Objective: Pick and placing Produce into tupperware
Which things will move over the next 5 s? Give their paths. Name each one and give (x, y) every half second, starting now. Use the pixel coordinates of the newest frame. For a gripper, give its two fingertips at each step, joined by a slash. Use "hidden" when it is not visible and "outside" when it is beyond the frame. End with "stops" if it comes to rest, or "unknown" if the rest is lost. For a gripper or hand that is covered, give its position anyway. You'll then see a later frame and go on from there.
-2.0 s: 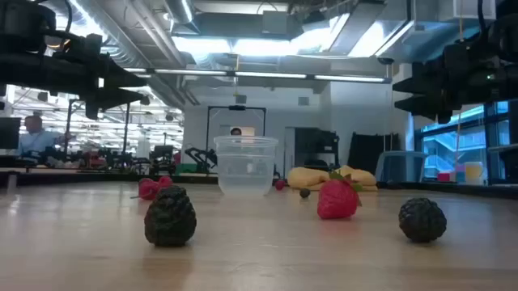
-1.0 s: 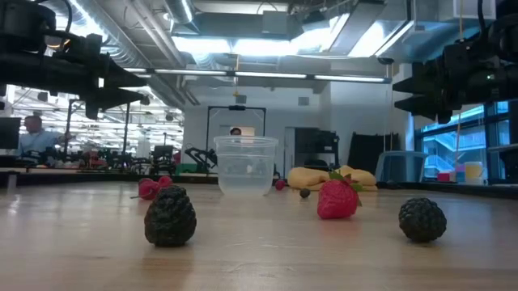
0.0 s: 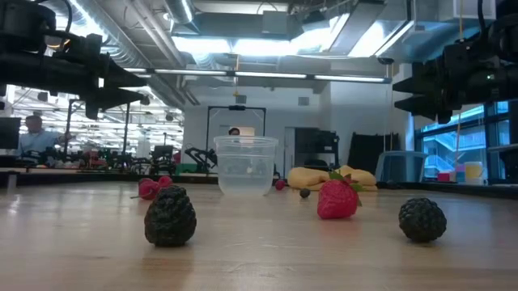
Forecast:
robot's right gripper: (393, 88)/(394, 104) (393, 88)/(394, 104) (393, 88)/(394, 104) (393, 82)/(394, 107) (392, 79)/(395, 105) (383, 25)/(383, 47) (335, 63)/(329, 76) (348, 152)/(326, 151) (353, 203)/(329, 195) (353, 208)/(336, 202) (349, 198)/(339, 194)

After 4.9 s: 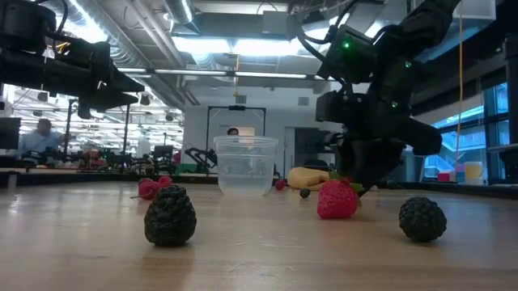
clear plastic container: (246, 166) (246, 166) (246, 166) (246, 166) (251, 165) (258, 166) stops
red strawberry: hidden (296, 97) (246, 95) (249, 145) (252, 150) (254, 176) (254, 181) stops
robot's right gripper: (348, 204)/(338, 201) (287, 105)/(286, 106) (242, 105)/(241, 107) (246, 154)/(243, 153) (248, 162)/(246, 160) (253, 156)/(248, 154) (287, 79)/(284, 87) (302, 114)/(300, 120) (313, 157)/(310, 160) (306, 188)/(303, 187) (307, 200)/(305, 197)

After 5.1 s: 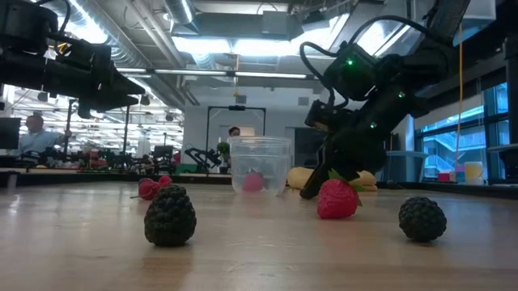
small dark blueberry: (304, 193) (304, 193) (302, 193) (299, 193) (298, 193) (297, 193) stops
robot's right gripper: (307, 200)/(305, 197) (307, 200)/(305, 198) (305, 198)/(305, 198) (301, 195)/(300, 194) (300, 194)/(299, 193) (299, 194)/(298, 192) (294, 188)/(293, 187) (294, 188)/(293, 187) (292, 188)/(290, 187) (291, 188)/(289, 186) (292, 202)/(291, 200)

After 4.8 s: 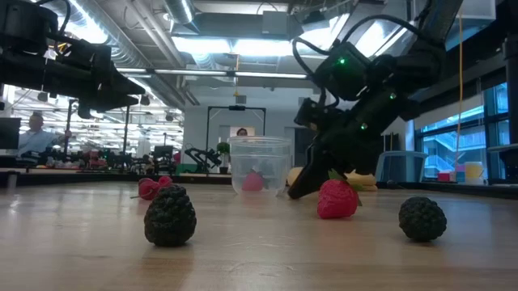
small dark blueberry: (294, 193) (293, 193) (305, 182) (289, 127) (260, 121) (253, 141) (260, 163) (270, 188) stops
robot's right gripper: (292, 201)/(290, 198) (292, 203)/(292, 201) (302, 187)/(301, 187) (286, 119)/(287, 120) (250, 125)/(251, 126) (250, 147)/(251, 148) (250, 147)/(251, 149) (253, 108)/(254, 112) (285, 121)/(289, 124) (284, 148)/(289, 151) (284, 163)/(290, 165)

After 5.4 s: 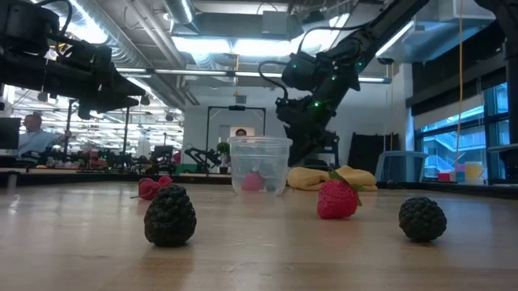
clear plastic container: (260, 166) (248, 164) (235, 164) stops
red strawberry: (253, 181) (245, 180) (227, 180) (219, 181) stops
small dark blueberry: (270, 188) (262, 187) (245, 188) (238, 189) stops
small red raspberry: (279, 185) (279, 185) (279, 185) (267, 159) (247, 115) (227, 127) (222, 143) (228, 171) (231, 185) stops
robot's right gripper: (282, 164)/(287, 165) (282, 186)/(288, 187) (284, 190)/(287, 190) (286, 184)/(286, 184) (259, 122)/(259, 122) (228, 123)/(228, 123) (229, 154)/(230, 154) (229, 154)/(230, 154) (230, 126)/(234, 130) (276, 98)/(269, 107) (305, 94)/(290, 103)

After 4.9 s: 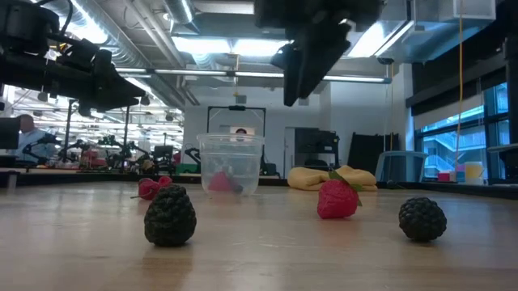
red strawberry with green leaves: (338, 198) (338, 198) (338, 198) (337, 198) (334, 198) (341, 197) (304, 141) (236, 77) (228, 115) (230, 140) (232, 142)
robot's right gripper: (301, 97)/(287, 105) (331, 114)/(300, 120) (329, 136)/(295, 135) (337, 189)/(303, 179) (335, 227)/(307, 216) (332, 227)/(315, 221) (284, 131)/(279, 131) (215, 71)/(219, 76) (209, 118)/(213, 121) (215, 146)/(220, 147) (216, 147)/(221, 148)

